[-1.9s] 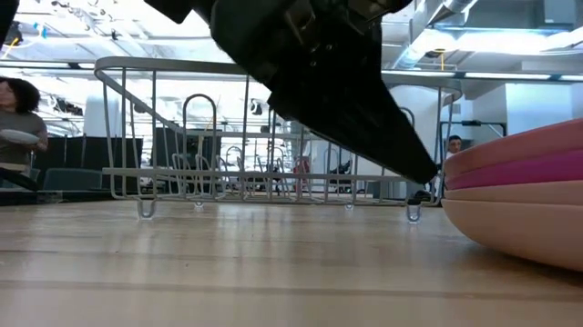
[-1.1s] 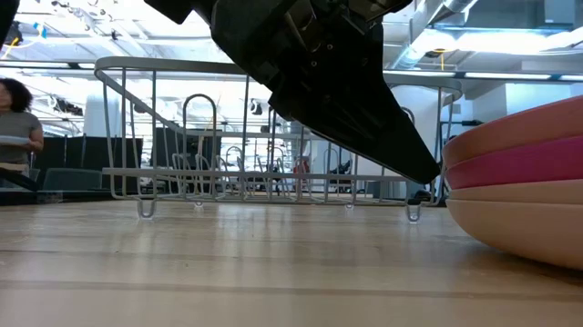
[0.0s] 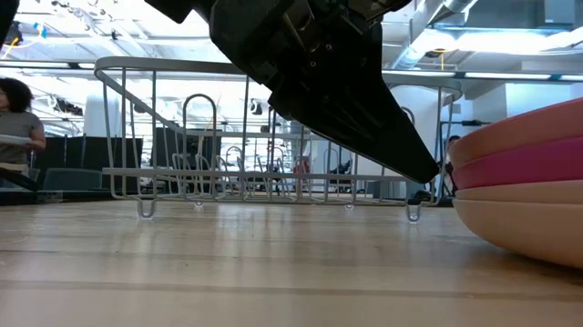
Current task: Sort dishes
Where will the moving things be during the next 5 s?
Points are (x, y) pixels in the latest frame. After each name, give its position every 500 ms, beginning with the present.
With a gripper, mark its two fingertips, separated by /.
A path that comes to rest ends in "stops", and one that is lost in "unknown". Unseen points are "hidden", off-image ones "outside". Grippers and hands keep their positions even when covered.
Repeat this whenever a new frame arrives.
small salmon plate: hidden hidden hidden hidden hidden (575, 32) (579, 23) (579, 20) (578, 18) (575, 21) (565, 44)
stack of pink plates: (542, 184) (542, 184) (545, 184) (546, 184) (547, 183) (552, 177) (558, 176) stops
robot's left gripper: (422, 172)/(425, 172) (423, 172)/(425, 172) (423, 172)/(425, 172) (426, 163)/(429, 163) (430, 145)/(433, 144) (431, 144)/(433, 144) (451, 77)/(454, 78) outside outside outside outside

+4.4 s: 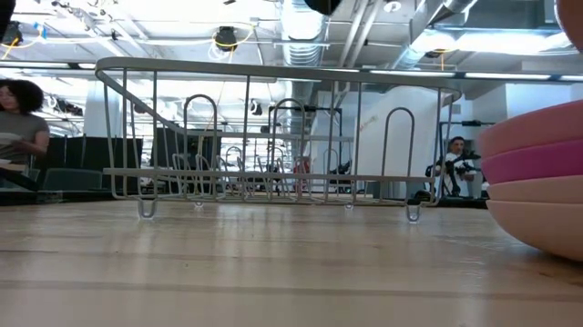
small salmon plate: (578, 16) (567, 39) (564, 47) (559, 59) (556, 59) (553, 40) (543, 33) (536, 5) hidden hidden hidden
robot's left gripper: outside outside outside/(532, 62) (568, 33)/(544, 60) (555, 45)/(541, 62) (571, 20)/(557, 38) outside outside outside outside outside

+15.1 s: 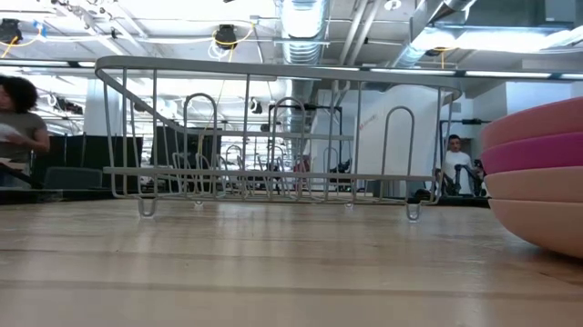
small salmon plate: hidden hidden (355, 8) (325, 39) (317, 76) (306, 109) (310, 111) (314, 114) (311, 93) (316, 65) (334, 61)
robot's right gripper: outside outside outside outside (311, 17)/(311, 17) (293, 51)/(293, 51) (292, 44)/(292, 44) (298, 49)/(298, 49) (299, 30)/(299, 30) outside outside

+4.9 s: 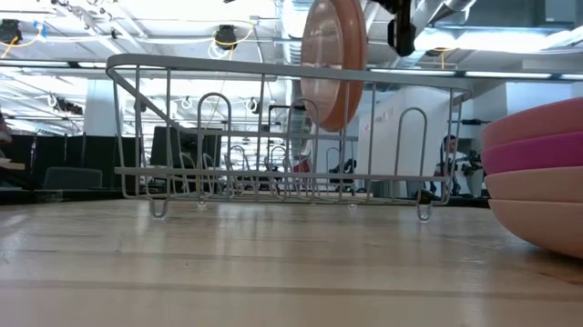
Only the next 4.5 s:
small salmon plate: (333, 59) (337, 69) (329, 55) (318, 5) hidden hidden hidden hidden hidden hidden
robot's right gripper: outside (333, 2)/(333, 2) outside outside outside outside outside outside outside outside

